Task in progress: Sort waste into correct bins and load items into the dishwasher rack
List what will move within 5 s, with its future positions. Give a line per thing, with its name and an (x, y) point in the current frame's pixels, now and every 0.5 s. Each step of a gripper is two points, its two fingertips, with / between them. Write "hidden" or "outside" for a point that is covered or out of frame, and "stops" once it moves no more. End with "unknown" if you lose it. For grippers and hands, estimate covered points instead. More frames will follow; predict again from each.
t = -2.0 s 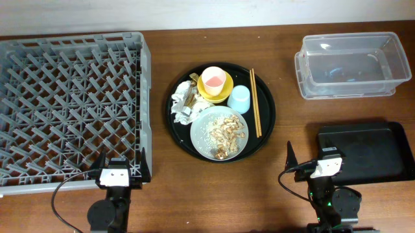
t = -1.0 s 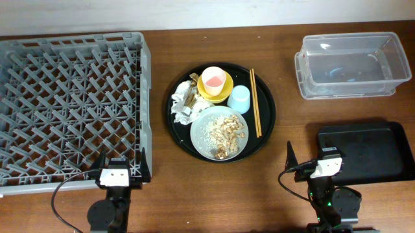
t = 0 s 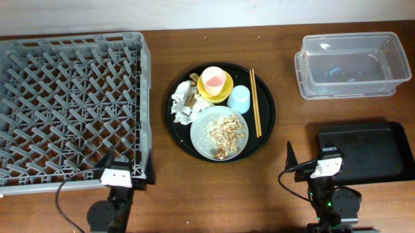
pink cup: (213, 80) (213, 80) (213, 80) (213, 80) (213, 80) hidden hidden (121, 68) (113, 73) (101, 82) (104, 81)
robot's left gripper: (111, 147)/(147, 150) (146, 139)/(176, 162) (157, 98)/(191, 107) (188, 68)/(208, 72) (218, 74)/(235, 80) (224, 81)/(227, 81) (220, 78)/(220, 78) (130, 57)/(130, 57) (109, 71)/(109, 71) (90, 78)/(90, 78) (99, 76)/(99, 76)

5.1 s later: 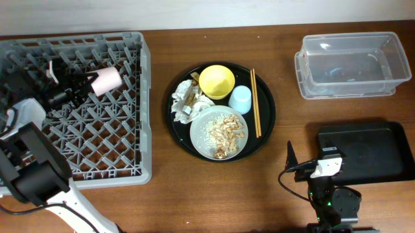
pink cup: (106, 81) (101, 82) (88, 98) (87, 98) (86, 98) (86, 98) (86, 98) (86, 98) (86, 98) (86, 98) hidden
light blue cup: (240, 99) (240, 99) (240, 99) (240, 99) (240, 99) (240, 99) (240, 99) (240, 99) (241, 100) (181, 72) (122, 93)
robot's left gripper: (98, 76)/(98, 76) (96, 84)/(96, 82) (92, 110)/(95, 103) (108, 86)/(109, 84) (200, 70)/(210, 73) (221, 72)/(237, 80) (230, 84)/(251, 96) (235, 88)/(253, 98) (236, 88)/(249, 96) (166, 58)/(184, 61) (52, 104)/(72, 97)

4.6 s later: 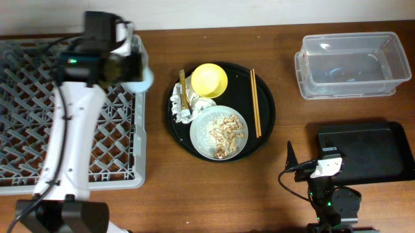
light blue cup: (138, 78) (117, 99) (95, 120) (84, 131) stops
yellow bowl: (209, 80) (209, 80) (209, 80) (209, 80) (208, 80) (208, 80) (209, 80) (197, 46) (139, 47) (95, 54) (87, 57)
robot's left gripper: (123, 66)/(142, 65) (51, 113)/(70, 104) (55, 117)/(81, 103) (196, 56)/(220, 68) (210, 72)/(231, 85) (216, 84)/(225, 90) (225, 88)/(225, 88) (213, 48)/(213, 48) (103, 27)/(103, 27) (75, 48)/(75, 48) (75, 46)/(75, 46)

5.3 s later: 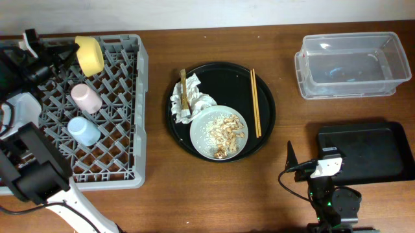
yellow bowl: (89, 56) (87, 65) (86, 70) stops
robot's left gripper: (78, 46)/(78, 46) (76, 49)/(76, 49) (48, 61)/(45, 56) (90, 40)/(90, 40) (86, 28)/(88, 27) outside/(74, 0) (69, 18)/(68, 1) (53, 32)/(82, 23) (78, 24)/(78, 24) (86, 53)/(86, 53) (81, 66)/(81, 66)

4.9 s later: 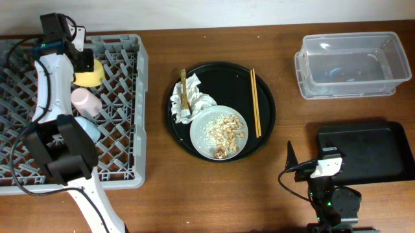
wooden chopstick: (254, 104) (254, 104) (254, 104) (254, 104) (254, 104) (254, 104) (254, 104) (251, 104) (250, 104) (247, 97) (247, 65)
grey plate with food scraps: (219, 133) (219, 133) (219, 133) (219, 133) (219, 133) (219, 133) (219, 133) (219, 133) (219, 133) (215, 131) (208, 128)
robot's left gripper: (80, 65)/(80, 65) (64, 83)/(64, 83) (65, 55)/(72, 53) (154, 64)/(183, 62) (189, 83)/(220, 87) (243, 87)/(260, 88) (244, 94)/(257, 95) (243, 98)/(255, 100) (242, 100)/(253, 101) (245, 101)/(245, 101) (234, 83)/(234, 83)

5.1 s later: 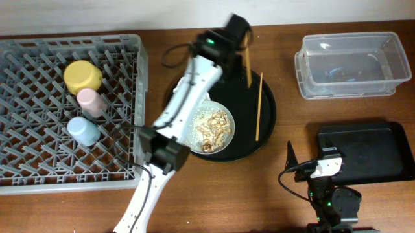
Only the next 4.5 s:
wooden chopstick: (248, 57) (261, 60) (261, 60) (261, 60) (263, 60) (266, 60) (269, 60) stops
wooden chopstick: (259, 107) (260, 107) (260, 107) (260, 107) (260, 108) (260, 112) hidden hidden (128, 64) (124, 65)
robot's left gripper: (225, 74)/(225, 74) (199, 70)/(216, 69) (252, 106)/(265, 110) (256, 113)/(263, 116) (258, 113)/(263, 114) (257, 118)/(257, 118) (253, 115)/(254, 115) (154, 60)/(155, 60) (125, 69)/(125, 69) (123, 75)/(131, 74)

